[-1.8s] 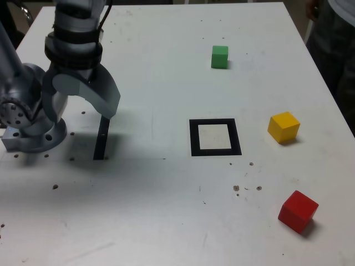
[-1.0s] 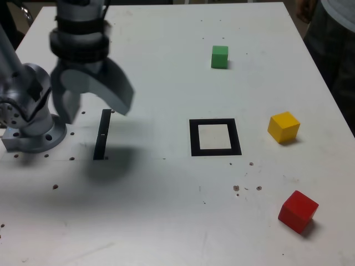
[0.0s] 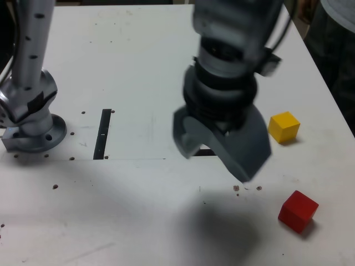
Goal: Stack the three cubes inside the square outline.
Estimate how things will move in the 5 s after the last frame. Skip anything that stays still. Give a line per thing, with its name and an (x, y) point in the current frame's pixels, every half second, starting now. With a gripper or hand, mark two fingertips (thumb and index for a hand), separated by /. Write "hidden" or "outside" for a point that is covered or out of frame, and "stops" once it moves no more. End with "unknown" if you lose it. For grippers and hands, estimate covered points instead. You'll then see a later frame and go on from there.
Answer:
red cube: (298, 212) (298, 212) hidden hidden hidden hidden hidden (210, 105) (210, 116) (210, 127) (213, 129)
human hand: (308, 23)/(300, 19) outside (309, 22)/(301, 18) (308, 21)/(300, 18) (307, 21)/(299, 17) (311, 21)/(304, 18) (323, 23)/(316, 21) (330, 24)/(324, 22) outside outside outside
gripper: (248, 187)/(197, 149) (315, 241)/(261, 188) (314, 258)/(269, 206) (311, 245)/(275, 205) (296, 230)/(275, 207) (282, 219)/(272, 209) (231, 142)/(222, 136) (198, 121)/(189, 117) (204, 136)/(195, 133) (210, 140)/(200, 137) (220, 145)/(206, 139)

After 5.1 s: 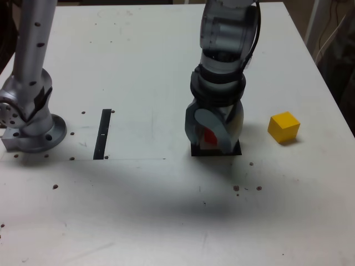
yellow cube: (284, 127) (284, 127) (284, 127) (284, 127) (284, 127) (284, 127) (282, 127) (276, 125) (268, 106) (239, 88) (224, 99)
green cube: hidden hidden hidden (220, 57) (220, 57) (220, 57) (220, 57) (209, 66) (195, 69) stops
human hand: outside outside outside outside outside outside (251, 32)/(223, 30) (224, 57)/(202, 57) (236, 43)/(219, 40) (335, 20)/(323, 18) (335, 27)/(325, 26)
gripper: (225, 148)/(206, 141) (243, 149)/(197, 131) (250, 120)/(202, 103) (299, 127)/(251, 98) (310, 129)/(269, 98) (305, 134)/(269, 107) (297, 135)/(272, 117) (288, 127)/(274, 117) (285, 115)/(272, 106) (245, 83)/(232, 76) (229, 97)/(214, 93)

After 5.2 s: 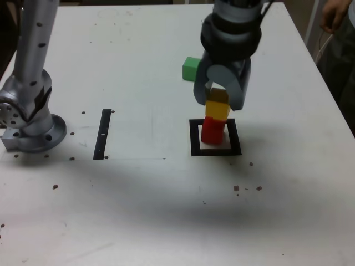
yellow cube: (218, 104) (211, 110) (210, 112) (212, 113) (215, 115) stops
gripper: (228, 103)/(213, 99) (221, 110)/(206, 104) (222, 113)/(204, 107) (230, 116)/(205, 108) (250, 122)/(206, 106) (229, 87)/(182, 69) (203, 54)/(160, 38) (216, 68)/(179, 54) (209, 81)/(178, 67) (204, 83)/(179, 72) (203, 83)/(187, 77)

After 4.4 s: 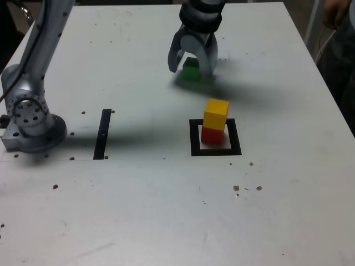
green cube: (192, 69) (194, 69) (196, 69) (203, 64) (211, 59) (213, 65) (212, 79) (212, 91) (213, 94) (215, 96) (217, 98)
gripper: (206, 82)/(180, 70) (201, 82)/(184, 75) (202, 78)/(190, 73) (201, 53)/(188, 49) (213, 60)/(197, 56) (226, 84)/(210, 78) (225, 99)/(209, 93) (216, 107)/(201, 100) (221, 109)/(203, 101) (232, 116)/(204, 103) (252, 118)/(202, 97)

